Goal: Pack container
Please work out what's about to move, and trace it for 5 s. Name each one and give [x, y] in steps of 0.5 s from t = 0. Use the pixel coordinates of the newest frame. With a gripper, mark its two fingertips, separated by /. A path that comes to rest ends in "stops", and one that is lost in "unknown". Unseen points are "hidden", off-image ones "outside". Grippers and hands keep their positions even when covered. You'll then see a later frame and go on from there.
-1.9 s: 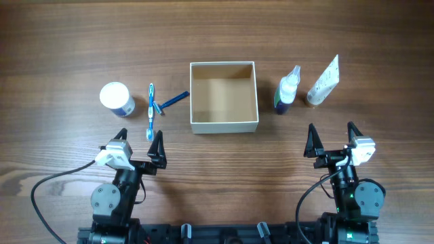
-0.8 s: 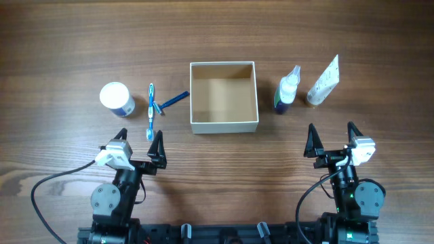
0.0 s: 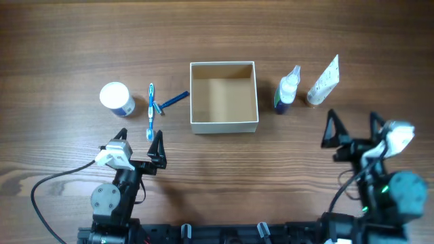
spray bottle with dark blue liquid: [286, 91] [286, 91] [286, 91] [286, 91] [286, 91] [286, 91] [286, 91] [273, 88] [256, 84] [241, 77] [234, 81]
robot's right gripper: [330, 113]/[368, 115] [334, 57]/[374, 57] [284, 67]/[321, 72] [275, 81]/[307, 87] [275, 80]/[301, 86] [278, 88]/[299, 93] [283, 87]/[298, 90] [288, 73]/[303, 75] [240, 72]/[255, 70] [238, 66]/[254, 67] [231, 63]/[263, 64]

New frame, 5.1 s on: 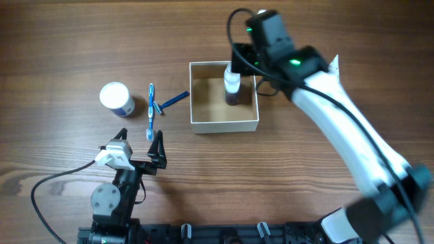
white tube: [324, 83] [324, 83] [325, 82] [314, 82] [284, 86] [255, 89] [243, 91] stops
robot's left gripper: [126, 129]/[159, 132] [126, 129]/[159, 132] [126, 129]/[159, 132] [126, 129]/[159, 132] [126, 129]/[159, 132] [126, 129]/[159, 132] [126, 129]/[159, 132] [126, 129]/[159, 132] [118, 129]/[150, 126] [79, 96]/[114, 77] [93, 103]/[123, 85]
robot's right gripper: [235, 57]/[269, 58] [328, 44]/[363, 58] [332, 73]/[334, 73] [329, 63]/[330, 63] [274, 75]/[275, 75] [255, 77]/[255, 77] [256, 65]/[286, 67] [359, 56]/[391, 81] stops

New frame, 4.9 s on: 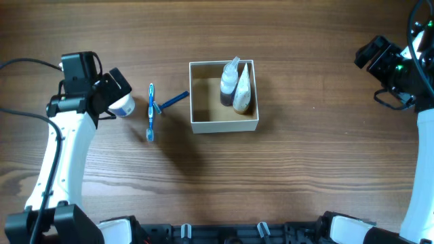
round white jar: [117, 99] [117, 99] [117, 99] [120, 98] [120, 98] [139, 93] [170, 84] [197, 79] [203, 89] [207, 96] [207, 96]
robot's left gripper: [92, 101]/[121, 82] [98, 106]/[128, 90] [100, 103]/[132, 92] [103, 96]/[132, 87] [106, 101]/[135, 92] [109, 99]/[131, 92] [115, 87]/[140, 82] [185, 76]/[213, 83] [196, 85]/[222, 93] [198, 83]/[229, 92] [159, 72]/[198, 77]

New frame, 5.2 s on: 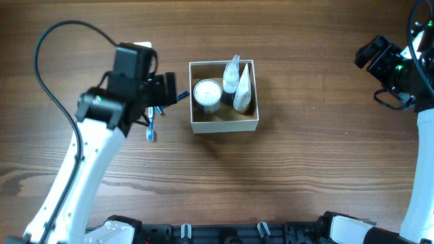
blue and white toothbrush: [151, 113] [151, 113] [150, 112] [150, 110] [169, 92] [187, 75] [203, 83] [212, 87] [213, 89] [208, 93] [208, 93]
robot's left gripper: [132, 87]/[170, 85] [142, 115]/[165, 109] [145, 121]/[164, 119] [147, 120]/[149, 120] [144, 122]/[144, 122] [183, 85]/[184, 85] [204, 90]/[205, 90] [215, 93]/[215, 93] [212, 96]/[215, 97] [208, 99]/[214, 99] [141, 90]/[165, 85]

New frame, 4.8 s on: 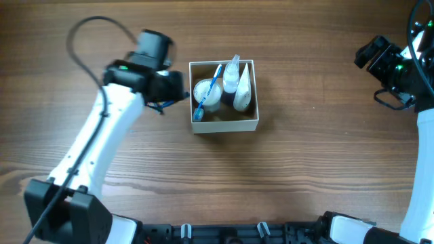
blue razor: [170, 102] [170, 102] [170, 102] [172, 104] [167, 104] hidden hidden [206, 86] stops
robot's left gripper: [159, 92]/[182, 90] [149, 98]/[168, 95] [164, 91]/[182, 97] [171, 103]/[177, 105] [170, 110]/[171, 110] [169, 91]/[169, 91] [203, 73]/[204, 73] [204, 82]/[205, 82] [191, 72]/[215, 84] [182, 83]/[203, 91] [106, 94]/[144, 88]

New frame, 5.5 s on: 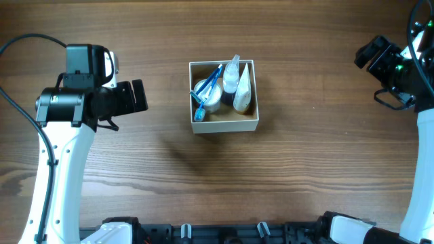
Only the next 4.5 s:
robot's left gripper: [105, 102]/[142, 96] [88, 89]/[130, 84] [108, 128]/[147, 128] [120, 138]/[155, 140] stops
robot's right gripper: [359, 55]/[390, 81] [359, 56]/[390, 81] [359, 55]/[390, 81] [359, 55]/[390, 81] [359, 55]/[390, 81] [359, 55]/[390, 81] [361, 56]/[392, 81] [364, 62]/[406, 74] [332, 116]/[371, 120] [315, 134]/[350, 135]

